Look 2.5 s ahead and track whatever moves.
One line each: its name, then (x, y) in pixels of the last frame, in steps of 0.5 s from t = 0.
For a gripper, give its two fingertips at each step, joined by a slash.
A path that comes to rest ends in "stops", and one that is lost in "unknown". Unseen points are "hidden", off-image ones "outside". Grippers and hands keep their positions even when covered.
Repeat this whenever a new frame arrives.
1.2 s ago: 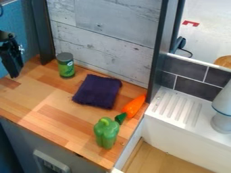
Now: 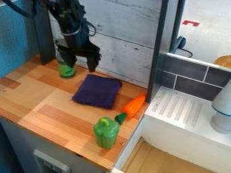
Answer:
dark purple cloth: (98, 91) (98, 91) (97, 91) (93, 93) (74, 100) (55, 107)
black robot gripper: (71, 67)/(92, 72) (73, 76)/(93, 79) (75, 84)/(95, 87) (73, 93)/(92, 95) (52, 101)/(73, 102) (32, 109)/(55, 110)

